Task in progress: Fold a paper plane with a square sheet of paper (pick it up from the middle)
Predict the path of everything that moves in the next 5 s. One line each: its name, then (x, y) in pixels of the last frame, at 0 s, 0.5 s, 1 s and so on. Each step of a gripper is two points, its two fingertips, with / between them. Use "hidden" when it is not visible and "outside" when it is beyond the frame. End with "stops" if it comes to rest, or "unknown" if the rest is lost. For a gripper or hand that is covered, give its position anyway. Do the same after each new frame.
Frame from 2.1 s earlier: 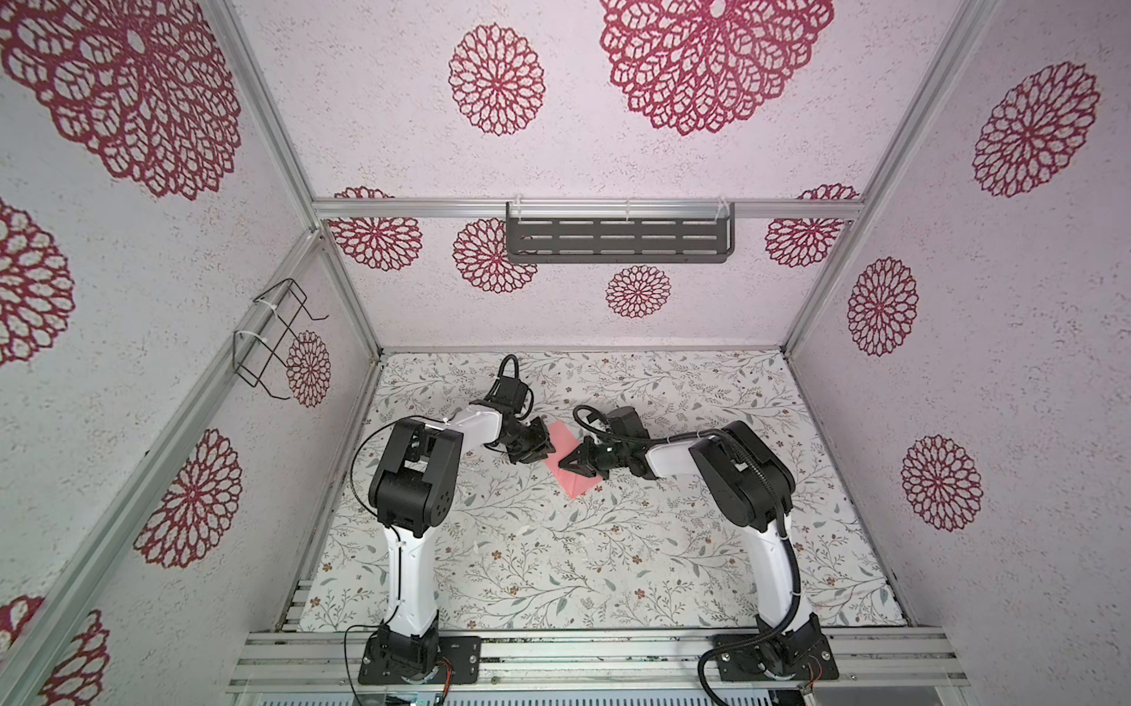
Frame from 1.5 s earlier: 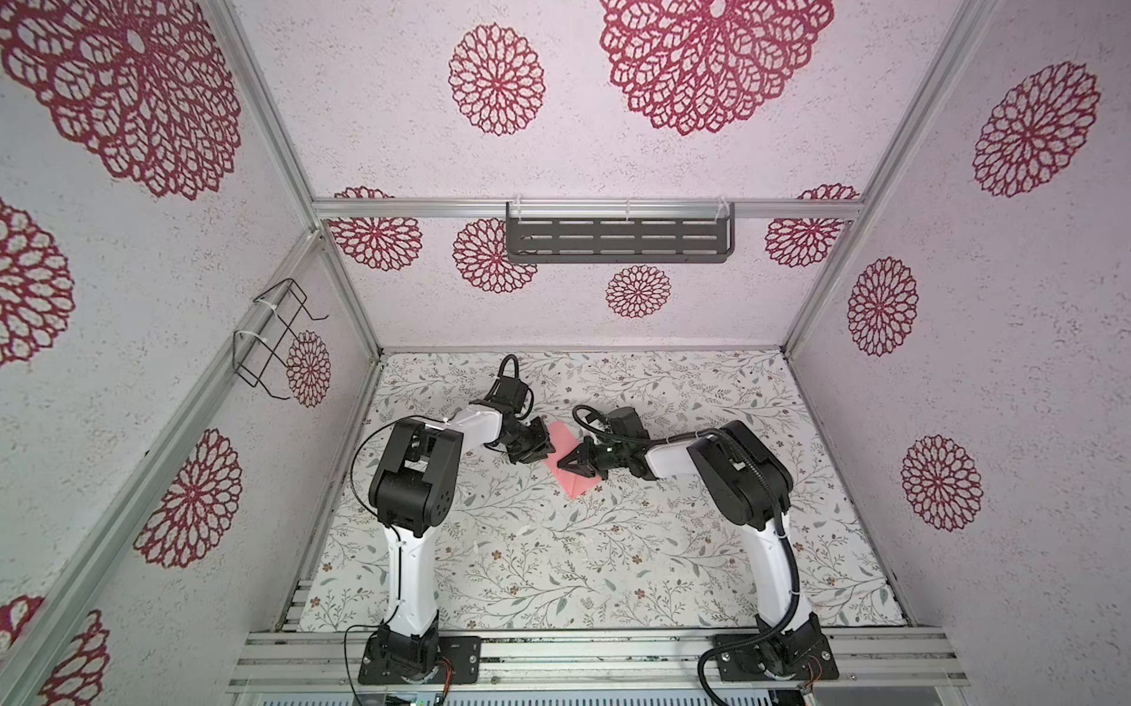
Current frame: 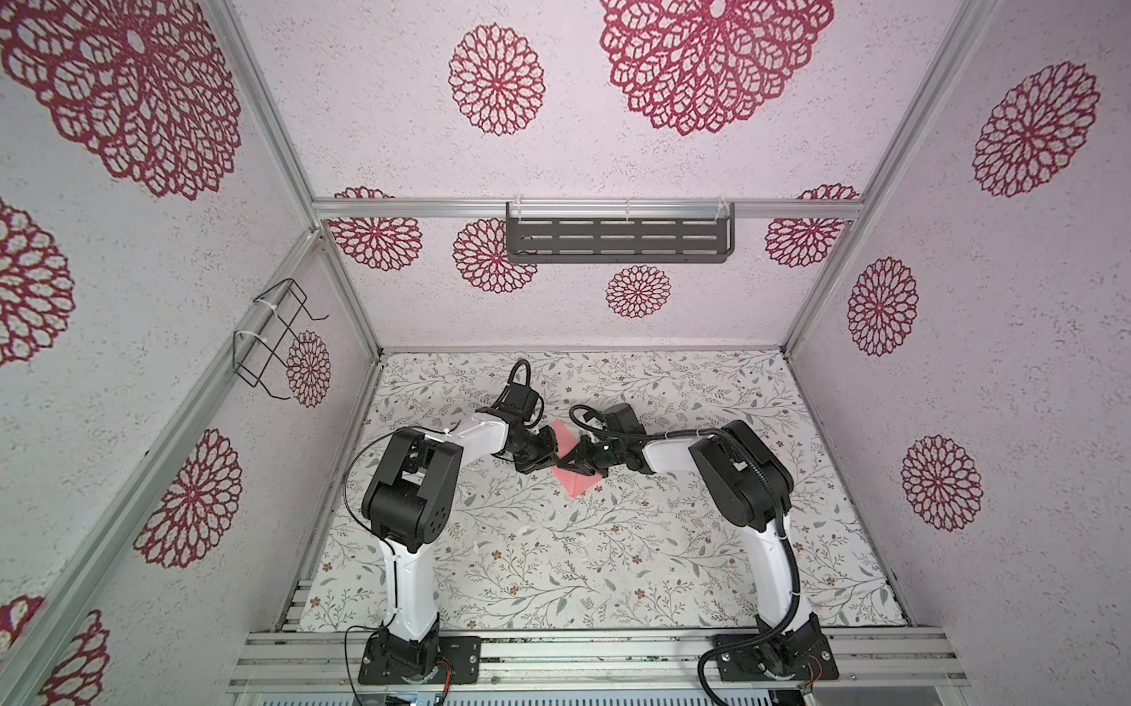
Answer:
robot's right gripper: (560, 465)/(560, 465) (560, 465)/(560, 465) (567, 470)/(567, 471) (570, 486)/(570, 487) (571, 486)/(572, 487) (567, 462)/(568, 462) (576, 467)/(577, 467) (576, 457)/(577, 457) (591, 445)/(591, 445) (569, 479)/(569, 480) (574, 487)/(575, 487)

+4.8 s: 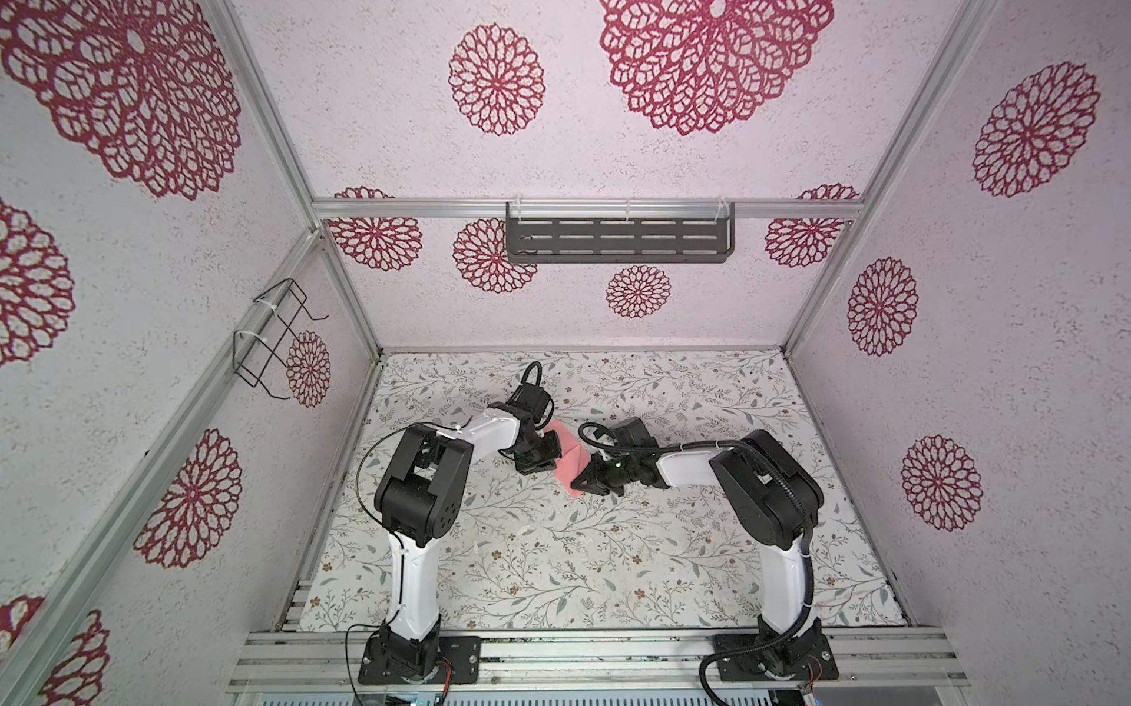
robot's left gripper: (552, 469)/(552, 469) (552, 469)/(552, 469) (552, 469)/(552, 469) (552, 469)/(552, 469) (553, 467)/(553, 467) (565, 467)/(571, 464) (574, 492)/(574, 492) stops
robot's right gripper: (572, 486)/(573, 487) (571, 488)/(572, 488) (573, 495)/(573, 495) (570, 465)/(570, 465) (577, 470)/(578, 470) (577, 471)/(577, 472) (576, 472)/(577, 473) (575, 474)/(575, 474) (574, 475)/(575, 475) (575, 474)/(575, 474) (594, 443)/(595, 444)

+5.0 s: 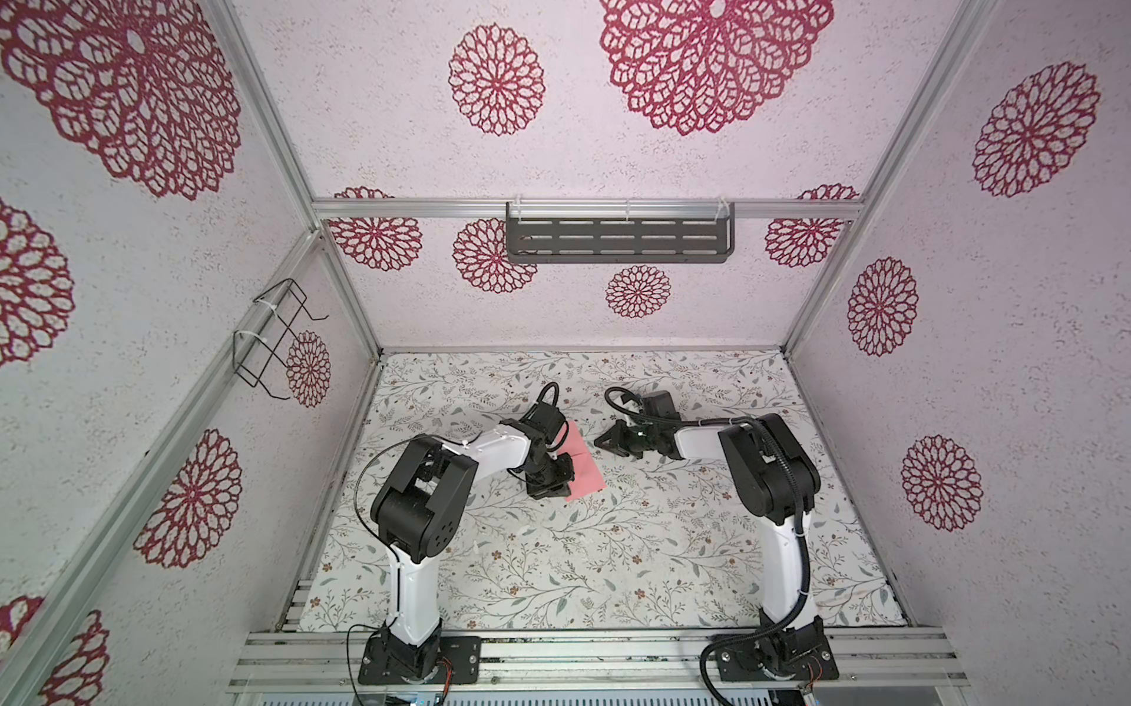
robot's left gripper: (567, 496)/(568, 495) (567, 496)/(568, 495) (567, 495)/(568, 495) (568, 496)/(568, 496) (568, 496)/(568, 495) (568, 496)/(568, 496) (567, 501)/(568, 501) (563, 486)/(563, 486) (568, 464)/(569, 463) (560, 470)/(561, 470) (560, 471)/(560, 471)
robot's right gripper: (594, 443)/(595, 444) (573, 466)/(574, 467) (571, 481)/(571, 481) (577, 469)/(578, 469) (588, 455)/(588, 455) (574, 469)/(575, 469) (575, 468)/(576, 469) (573, 462)/(574, 462) (588, 445)/(596, 452) (582, 447)/(591, 453) (577, 457)/(585, 463)

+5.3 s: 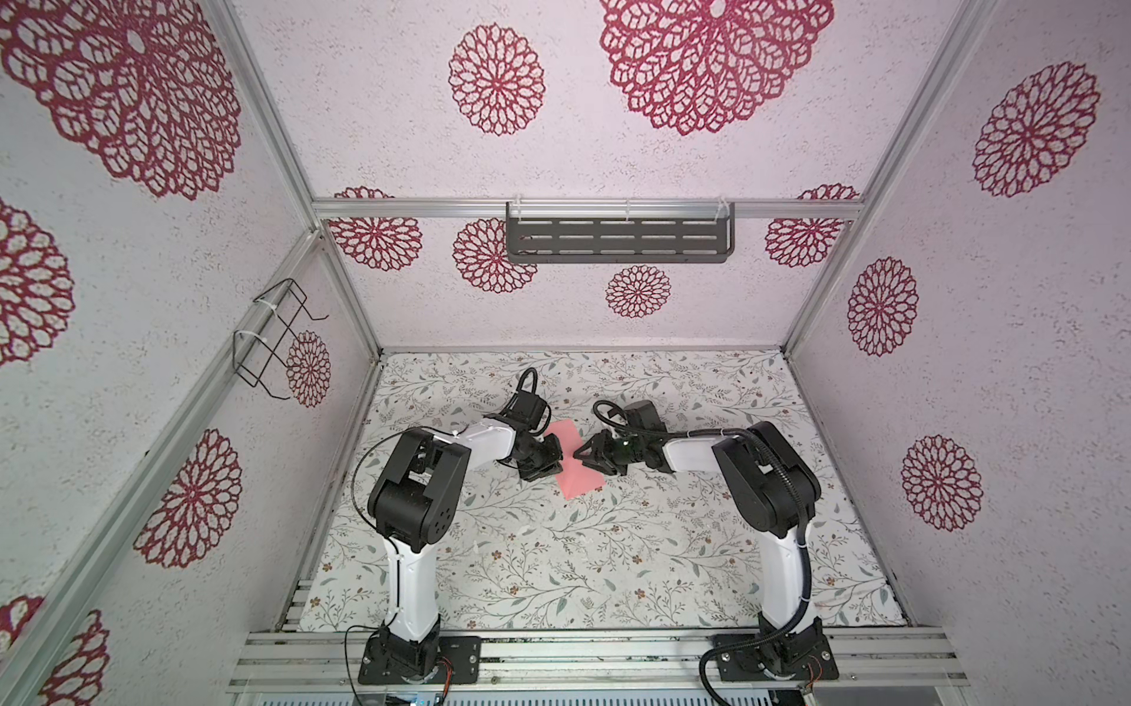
pink paper sheet: (573, 459) (571, 459) (569, 459) (568, 459) (567, 459) (567, 452) (567, 442) (567, 424) (567, 400) (566, 397) (531, 388)
robot's left gripper: (559, 473)/(560, 473) (559, 473)/(560, 473) (558, 471)/(562, 469) (551, 471)/(554, 469) (551, 471)/(553, 469) (551, 471)/(553, 469) (546, 467)/(552, 464) (533, 449)/(551, 427) (559, 423)/(569, 407) (563, 417)/(566, 414) (539, 417)/(539, 417)
robot's right gripper: (573, 456)/(581, 463) (574, 461)/(582, 470) (572, 464)/(579, 473) (574, 462)/(581, 470) (571, 461)/(578, 469) (567, 460)/(571, 466) (567, 466)/(568, 467) (570, 421)/(570, 422) (568, 405)/(568, 405) (569, 402)/(570, 403) (605, 396)/(619, 406)

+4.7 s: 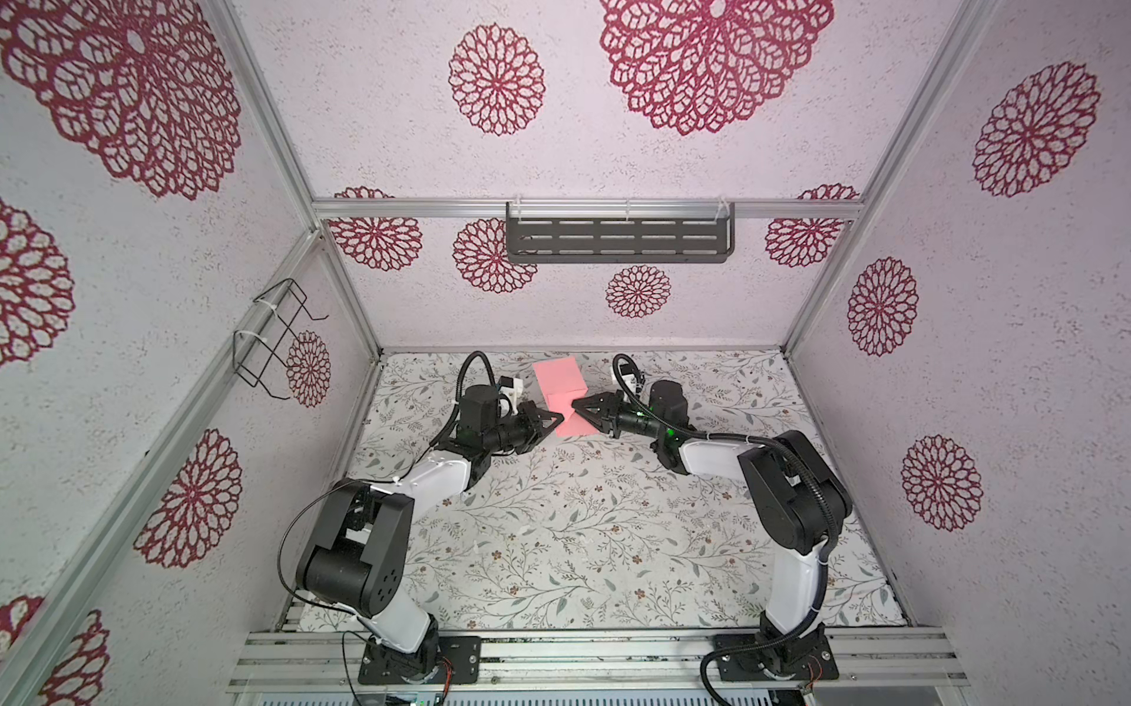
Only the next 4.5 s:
pink paper sheet: (565, 395) (508, 384) (514, 429) (523, 443) (523, 443) (534, 445) (560, 450) (587, 455) stops
robot's left gripper: (562, 418)/(562, 418) (517, 420)/(518, 420) (513, 447)/(516, 448) (534, 460)/(556, 461) (455, 453)/(489, 431) (446, 456)/(480, 430) (472, 452)/(503, 428) (530, 463)/(560, 440) (554, 479)/(574, 461) (564, 479)/(577, 467)
robot's right gripper: (573, 402)/(575, 406) (622, 398)/(646, 407) (646, 413)/(671, 424) (642, 419)/(665, 431) (538, 438)/(553, 440) (516, 454)/(530, 455) (565, 470)/(578, 470) (582, 446)/(594, 449) (587, 456)/(599, 460) (588, 455)/(599, 460)

